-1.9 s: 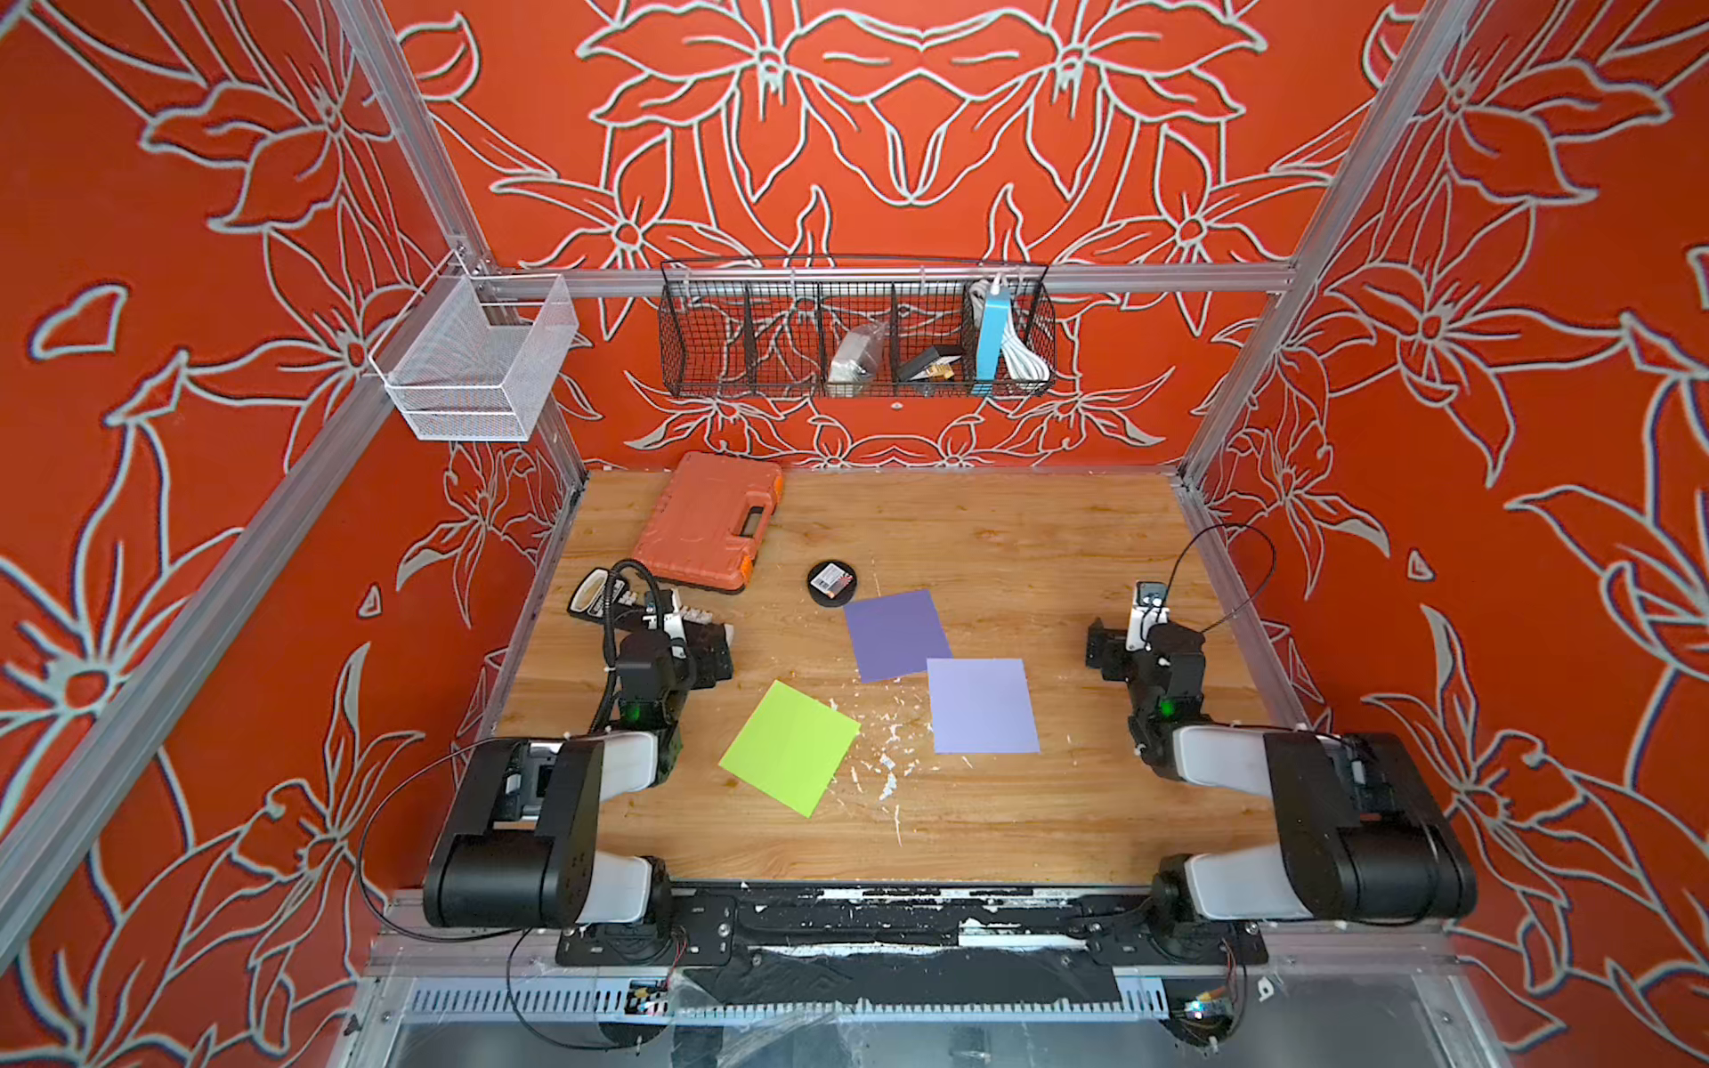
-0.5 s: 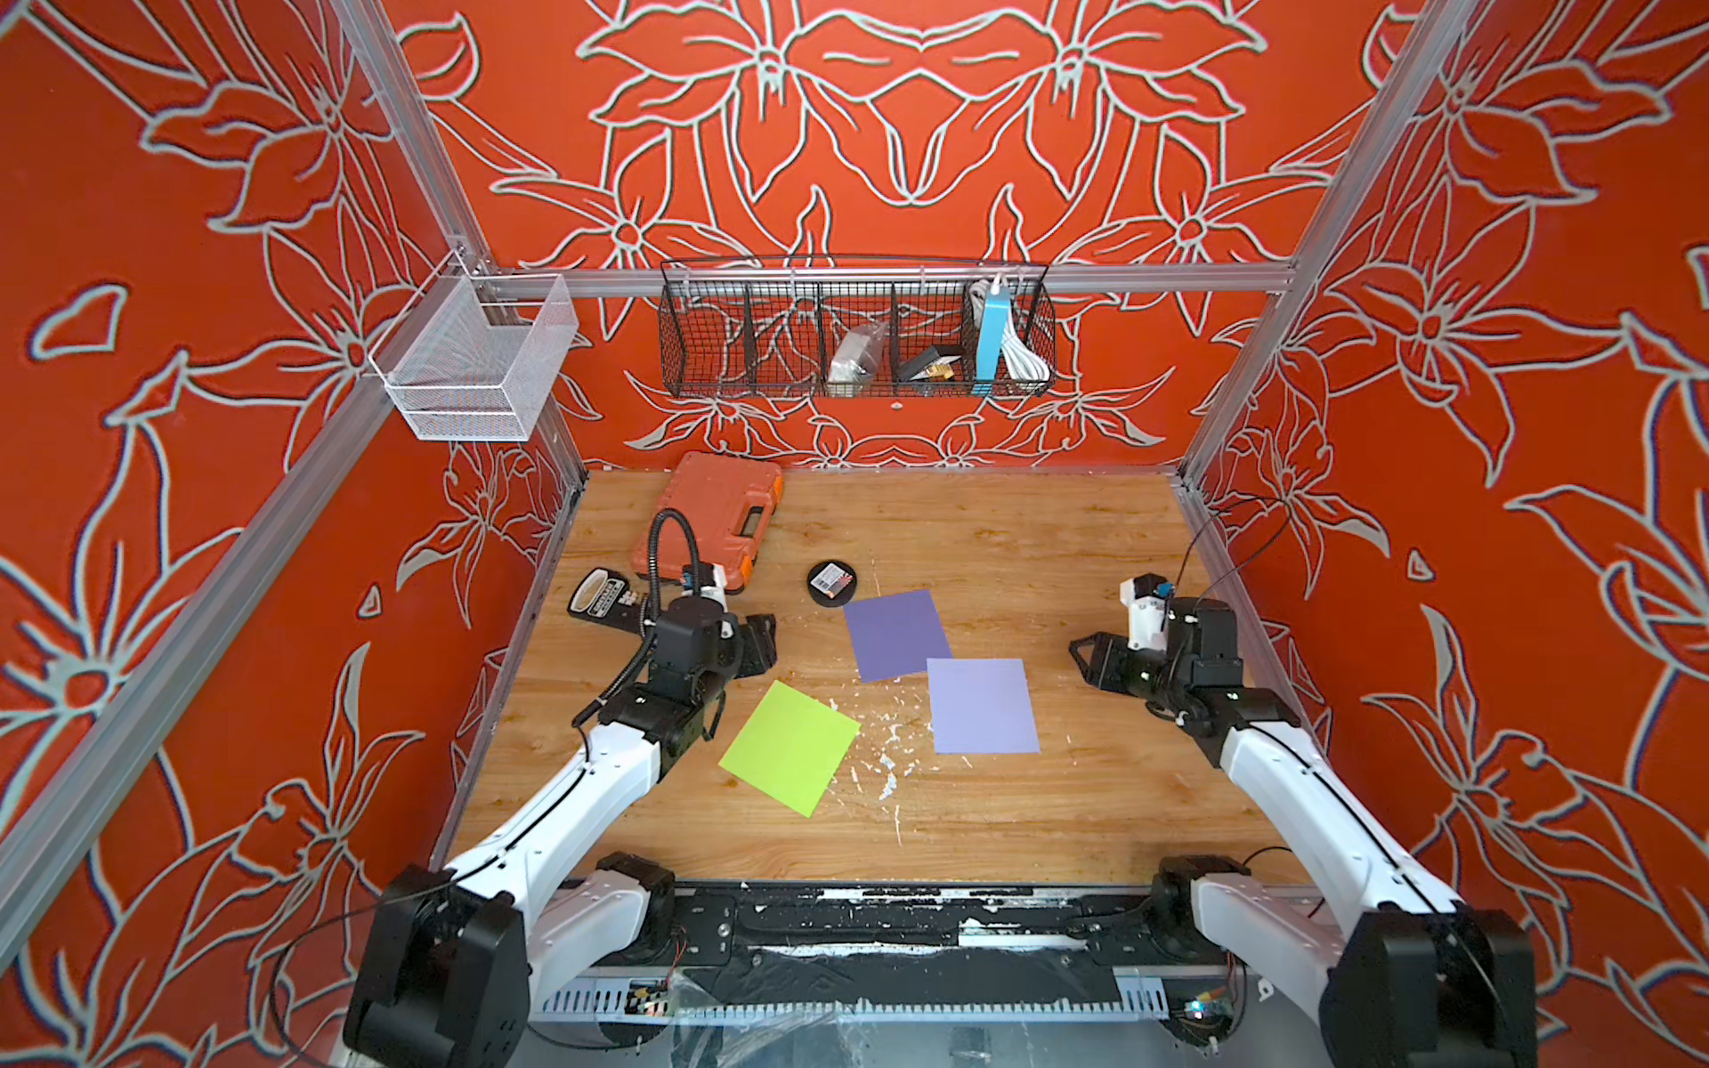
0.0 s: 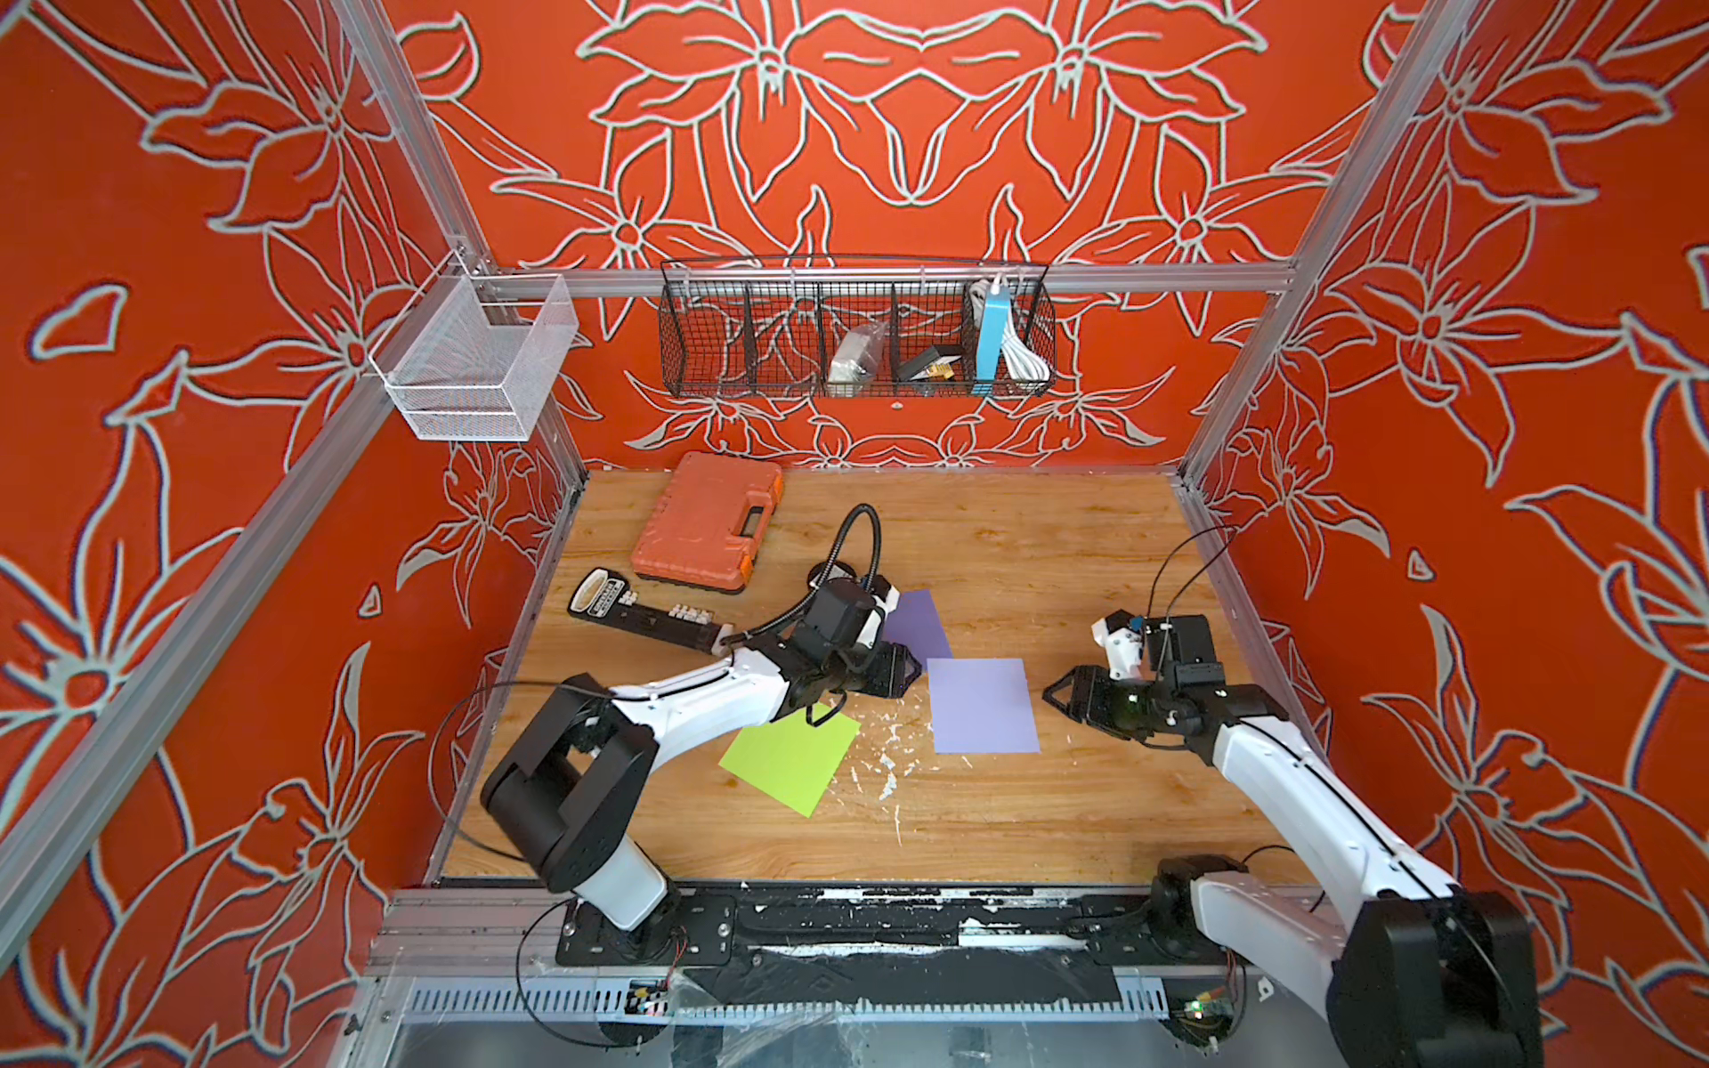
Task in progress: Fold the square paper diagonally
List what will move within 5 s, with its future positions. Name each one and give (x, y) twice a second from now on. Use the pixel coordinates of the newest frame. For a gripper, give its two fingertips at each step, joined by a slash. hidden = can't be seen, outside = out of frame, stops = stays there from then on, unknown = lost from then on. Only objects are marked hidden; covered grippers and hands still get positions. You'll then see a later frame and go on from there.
robot's left gripper: (895, 666)/(920, 670) (953, 678)/(961, 679) (961, 691)/(965, 691) (960, 695)/(960, 695) (960, 695)/(961, 696) (961, 697)/(962, 697) (967, 706)/(967, 706) (969, 709)/(969, 709) (967, 714)/(972, 714) (961, 700)/(967, 701) (956, 703)/(956, 703)
robot's right gripper: (1045, 694)/(1070, 705) (1045, 713)/(1069, 727) (1040, 735)/(1063, 749) (1036, 745)/(1057, 757) (1022, 737)/(1037, 749) (1014, 724)/(1027, 736) (1022, 719)/(1032, 725) (1030, 725)/(1036, 728) (1039, 732)/(1039, 732) (1041, 718)/(1041, 718) (1044, 705)/(1044, 705)

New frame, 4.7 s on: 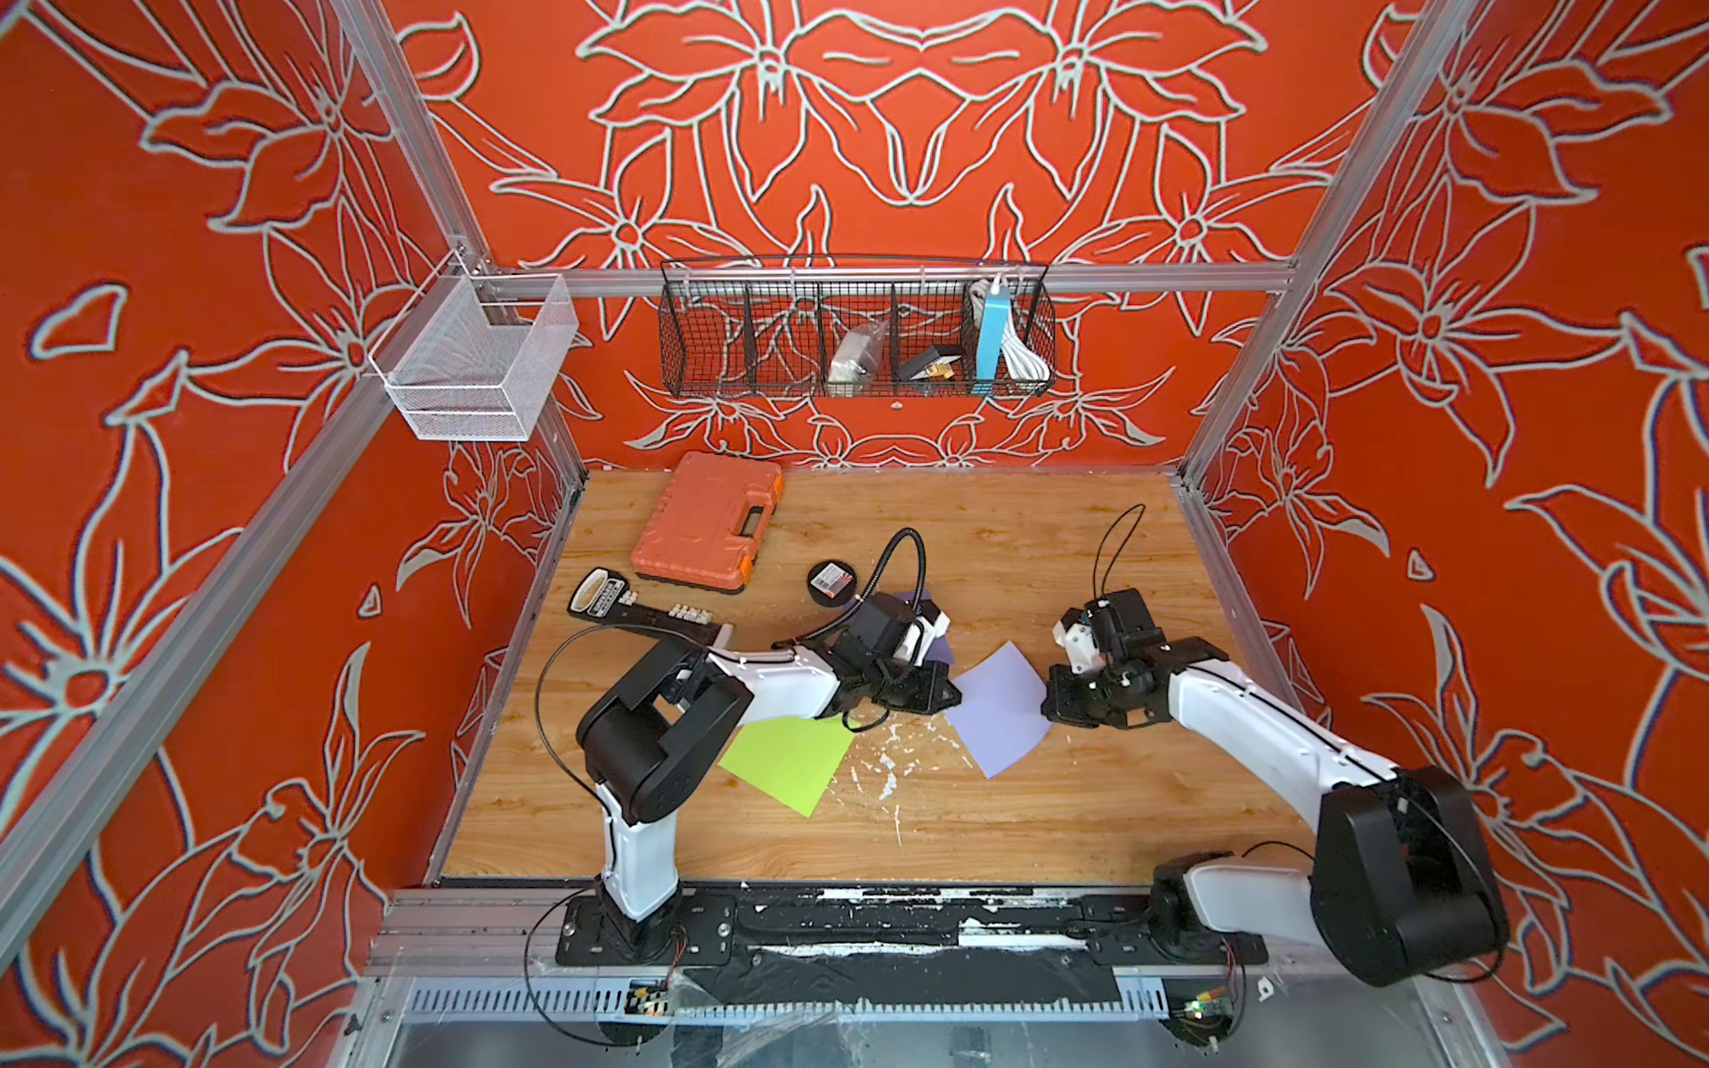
robot's right gripper: (1043, 710)/(1043, 710) (1043, 709)/(1043, 709) (1039, 699)/(1039, 699) (1020, 684)/(1020, 684) (988, 702)/(990, 701) (973, 705)/(975, 705) (959, 699)/(962, 698) stops

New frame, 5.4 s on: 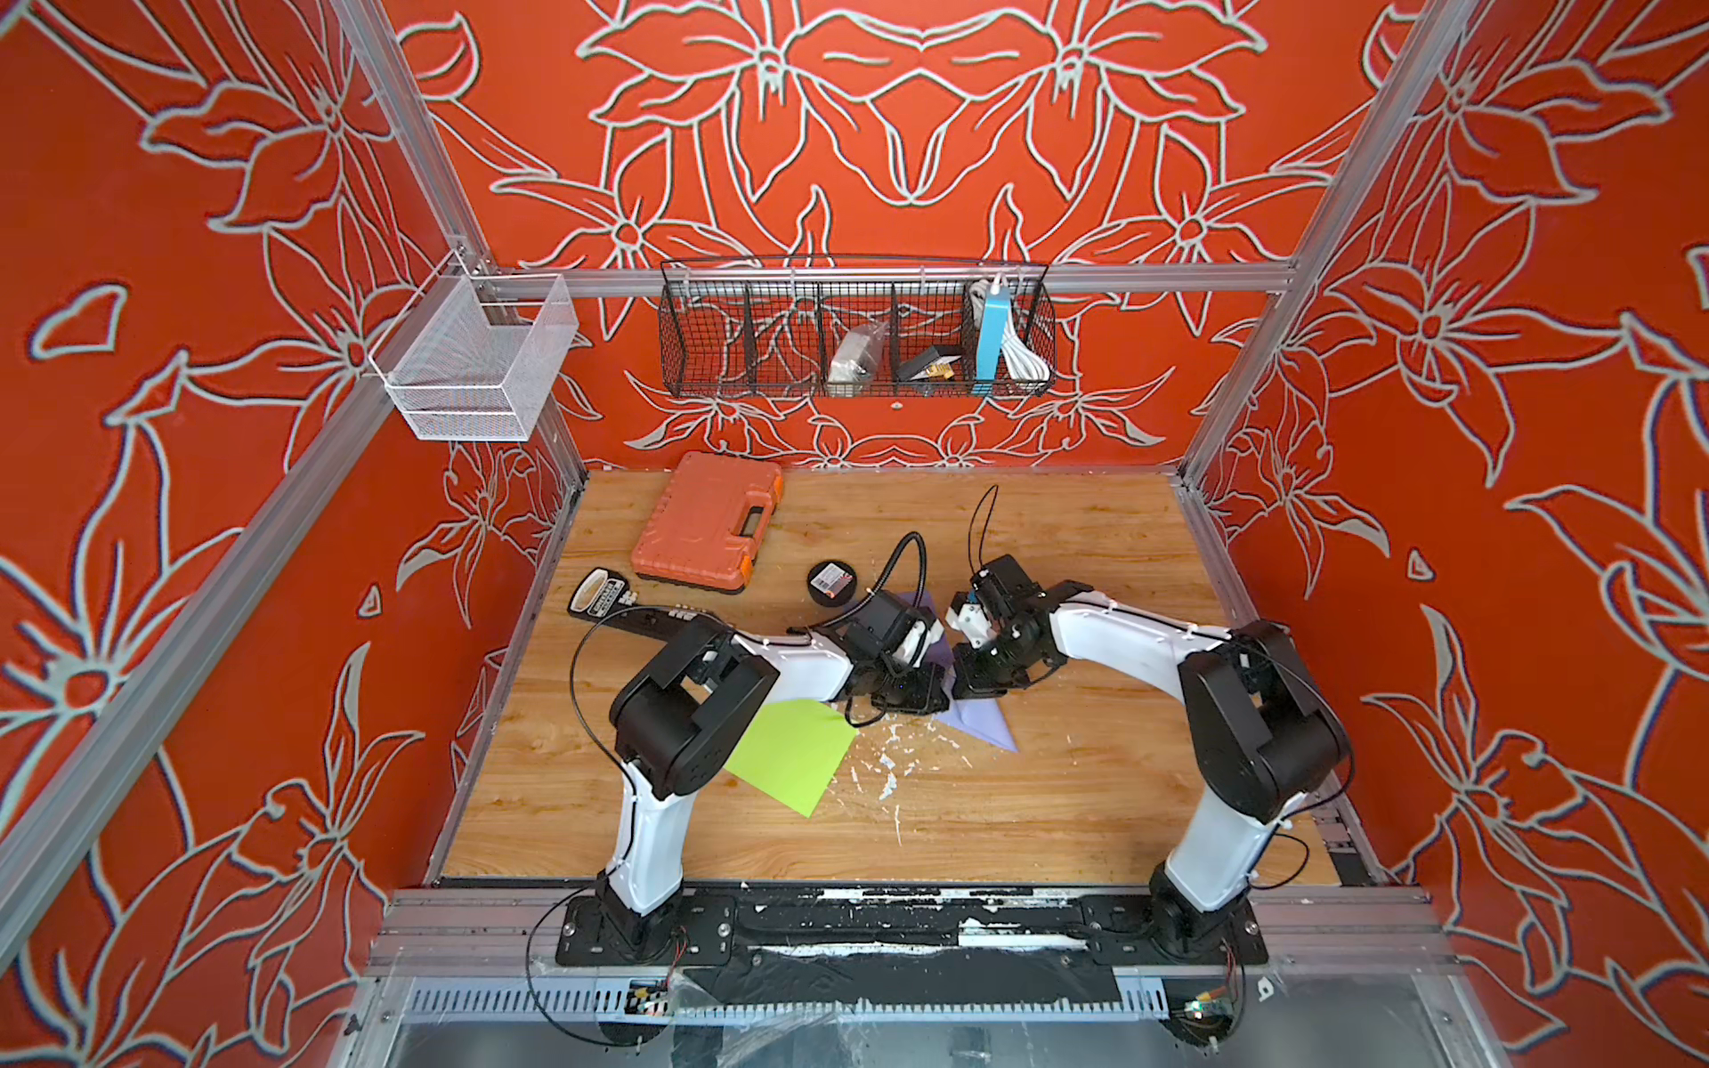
robot's right gripper: (954, 695)/(954, 695) (952, 703)/(953, 703) (951, 706)/(958, 706) (938, 708)/(966, 704) (945, 708)/(961, 706) (950, 709)/(956, 708) (950, 709)/(956, 708) (949, 709)/(956, 708) (945, 690)/(963, 688) (966, 684)/(995, 683) (963, 697)/(989, 700)

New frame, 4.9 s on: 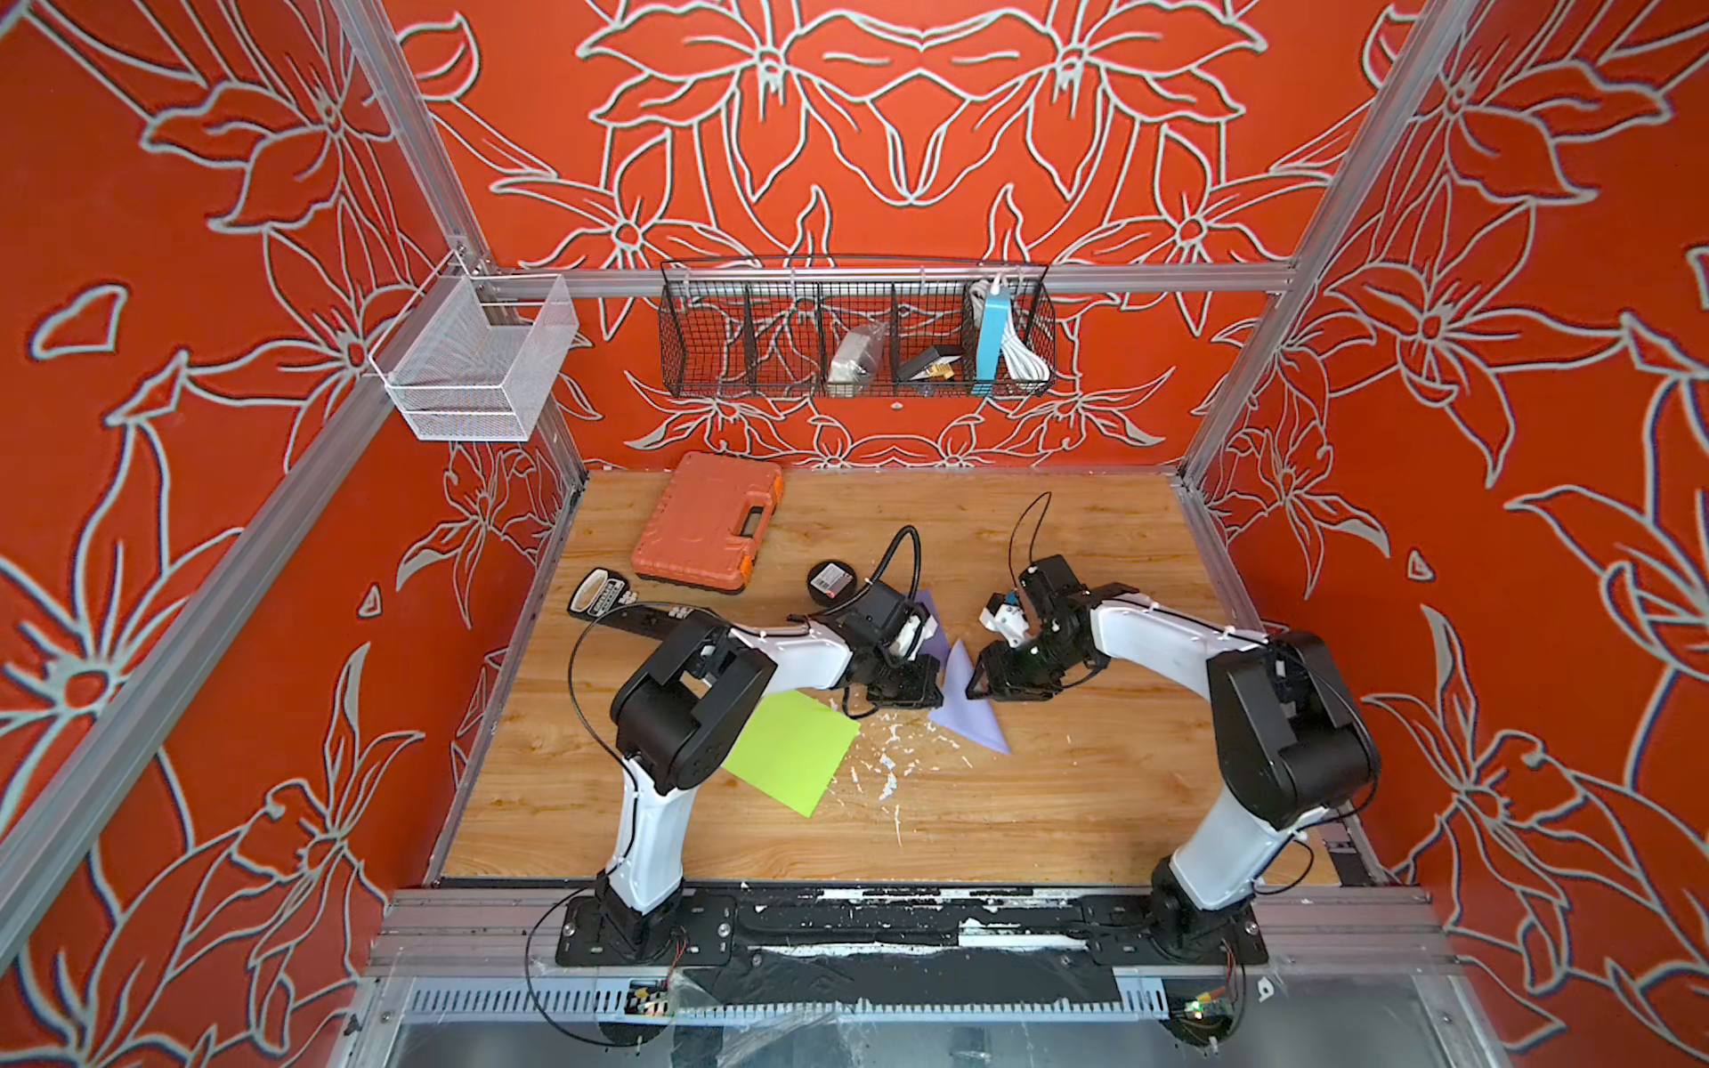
light purple square paper: (964, 700) (962, 698) (961, 697) (961, 697) (961, 697) (966, 674) (960, 610) (950, 574) stops
robot's left gripper: (941, 701)/(941, 701) (941, 700)/(941, 700) (941, 700)/(941, 700) (941, 700)/(941, 700) (932, 700)/(941, 700) (927, 660)/(943, 661) (890, 574)/(911, 575) (874, 579)/(889, 589) (884, 577)/(894, 584) (895, 578)/(900, 582) (901, 581)/(901, 581)
robot's right gripper: (967, 694)/(994, 697) (957, 699)/(978, 704) (954, 696)/(971, 701) (956, 698)/(966, 701) (957, 702)/(963, 705) (959, 682)/(965, 684) (955, 615)/(959, 613) (944, 582)/(945, 578) stops

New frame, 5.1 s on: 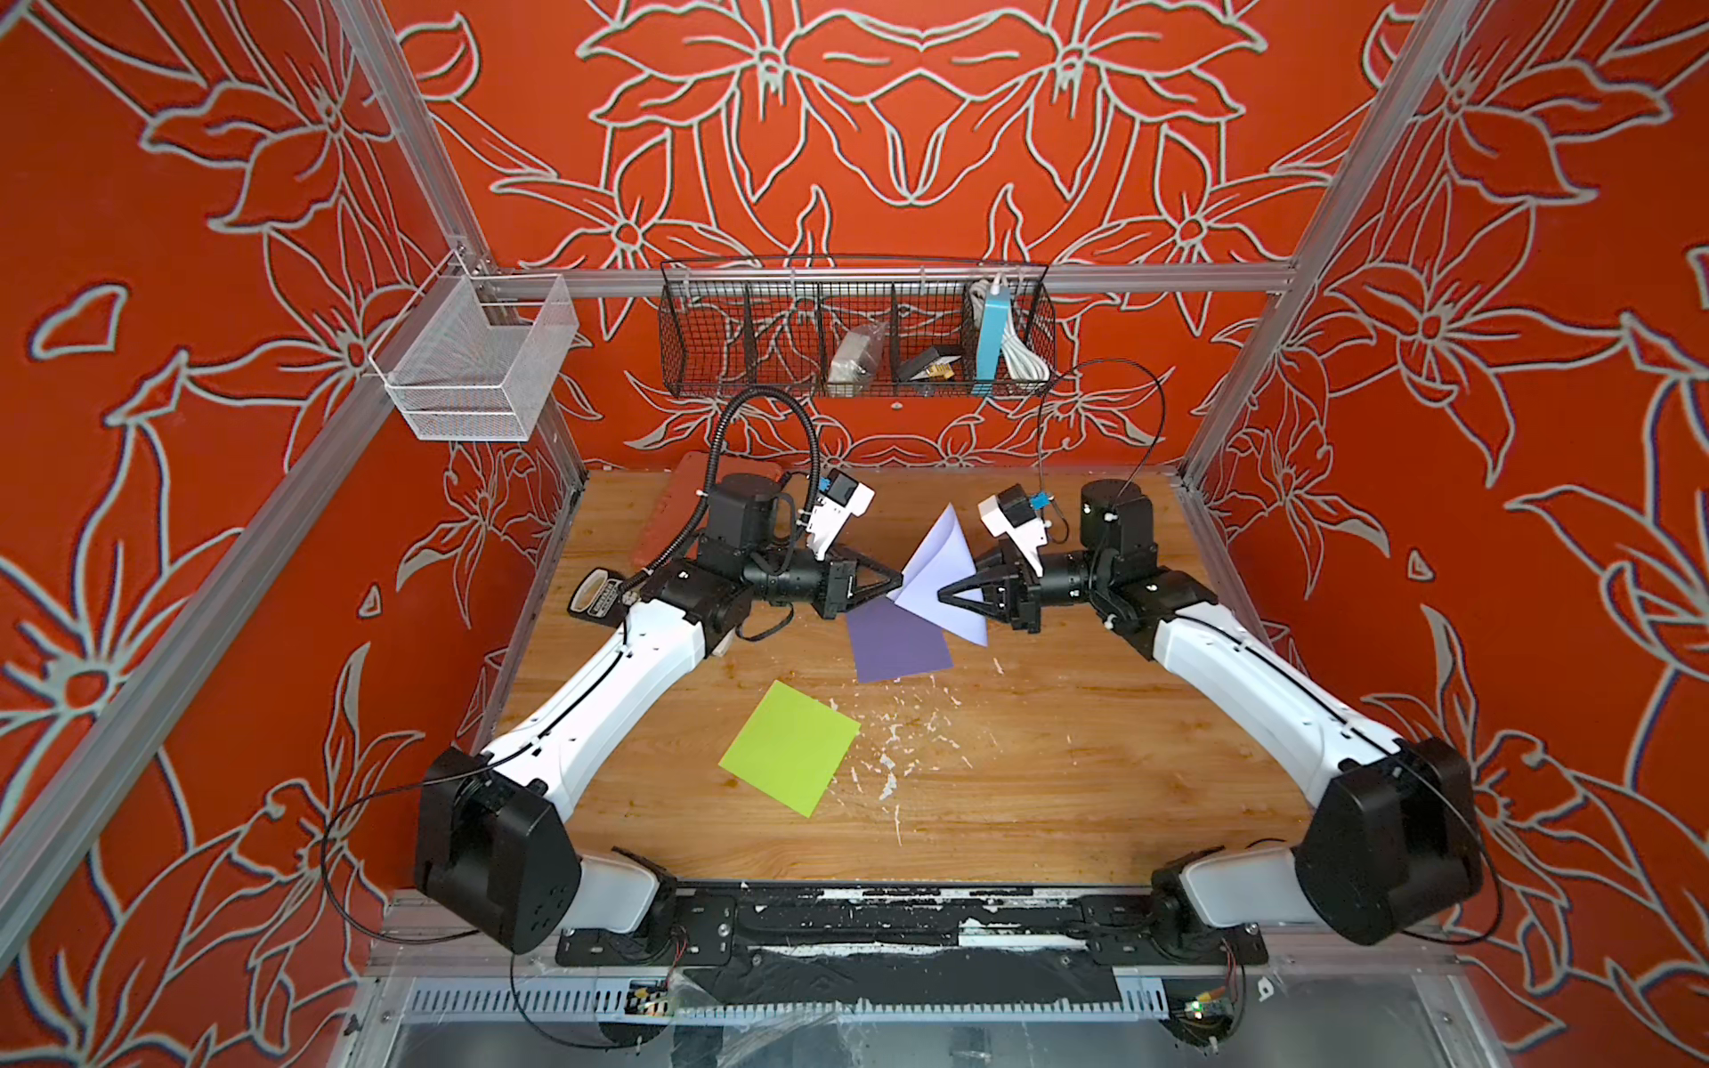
light purple square paper: (943, 579) (948, 582) (948, 582) (948, 582) (946, 580) (945, 579) (948, 584) (963, 608) (972, 633) stops
robot's left gripper: (901, 581)/(901, 581) (904, 579)/(904, 579) (905, 579)/(905, 579) (907, 579)/(907, 579) (909, 579)/(909, 579) (908, 579)/(908, 579) (890, 569)/(903, 576) (881, 603)/(894, 605) (918, 642)/(931, 644) stops
robot's right gripper: (939, 595)/(938, 588) (934, 601)/(932, 593) (927, 602)/(925, 593) (921, 601)/(920, 593) (916, 597)/(915, 590) (916, 599)/(916, 594) (921, 596)/(920, 591) (938, 622)/(940, 619) (946, 640)/(949, 637) stops

